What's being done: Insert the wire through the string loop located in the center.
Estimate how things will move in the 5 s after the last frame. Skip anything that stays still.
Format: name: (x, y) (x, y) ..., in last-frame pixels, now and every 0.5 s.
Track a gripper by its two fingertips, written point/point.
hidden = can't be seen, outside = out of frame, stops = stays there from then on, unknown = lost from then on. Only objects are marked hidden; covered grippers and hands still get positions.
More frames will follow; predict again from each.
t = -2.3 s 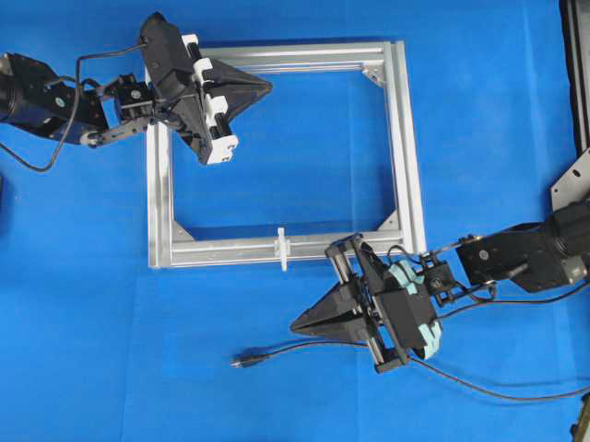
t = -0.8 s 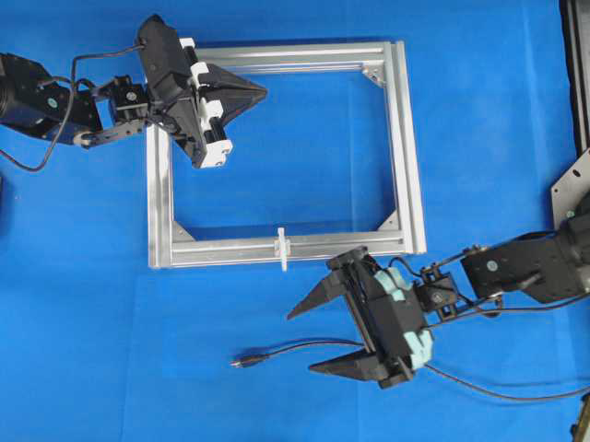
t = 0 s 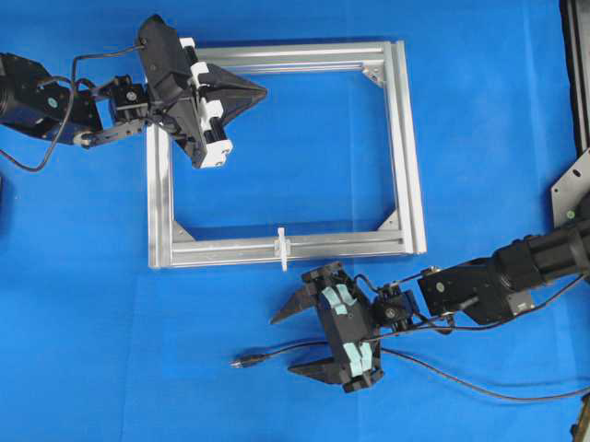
black wire with plug: (410, 363) (410, 358) (410, 355) (410, 355) (410, 353) (410, 352) (410, 352) (410, 352) (418, 346) (439, 332) (444, 309)
robot's right gripper: (288, 375)/(273, 326) (279, 353)/(278, 348) (279, 352)/(278, 350) (281, 351)/(280, 349) (286, 350)/(285, 348) (286, 350)/(285, 348) (286, 350)/(285, 348) (286, 350)/(285, 348) (296, 346)/(296, 344) (349, 324)/(348, 322) (349, 308)/(349, 306)

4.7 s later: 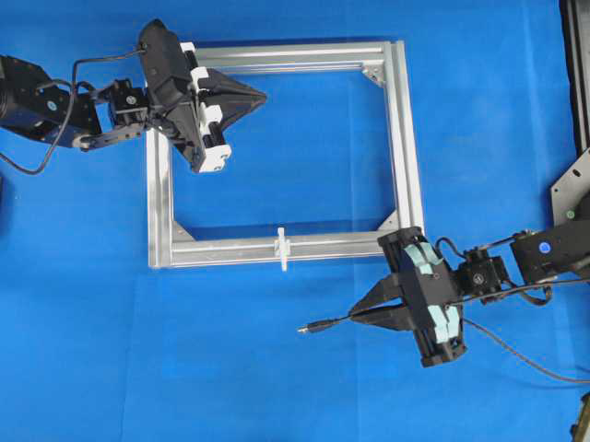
black wire with plug: (447, 326) (443, 300) (442, 278) (442, 274) (442, 274) (442, 274) (442, 274) (442, 274) (439, 275) (427, 280) (414, 286)
robot's right gripper: (354, 322)/(353, 320) (344, 284)/(344, 282) (340, 250)/(339, 248) (339, 251)/(339, 249) (340, 251)/(339, 249) (339, 250)/(339, 248) (339, 250)/(339, 248) (339, 251)/(339, 249) (339, 250)/(339, 248) (302, 256)/(302, 254) (285, 258)/(284, 256)

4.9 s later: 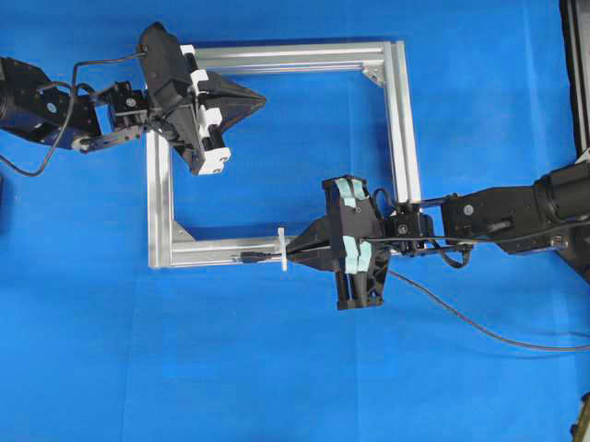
robot's left gripper: (260, 105)/(261, 109) (259, 125)/(260, 129) (248, 204)/(248, 208) (243, 264)/(242, 268) (243, 265)/(242, 269) (246, 238)/(237, 300) (246, 242)/(239, 301) stops

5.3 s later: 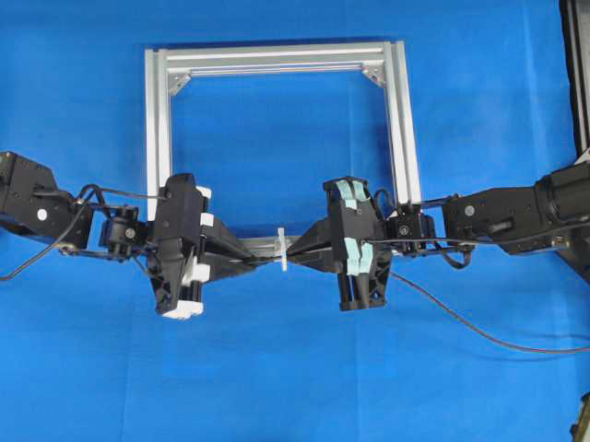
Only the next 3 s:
black wire with plug: (414, 288) (414, 288) (414, 288) (410, 289) (399, 292) (365, 300) (354, 295)
robot's left gripper: (247, 261)/(246, 271) (247, 259)/(247, 268) (247, 259)/(247, 268) (247, 259)/(247, 268) (224, 254)/(224, 263) (150, 246)/(149, 255) (126, 243)/(125, 252)
robot's right gripper: (286, 258)/(286, 256) (287, 258)/(287, 256) (289, 264)/(288, 251) (292, 288)/(289, 228) stops

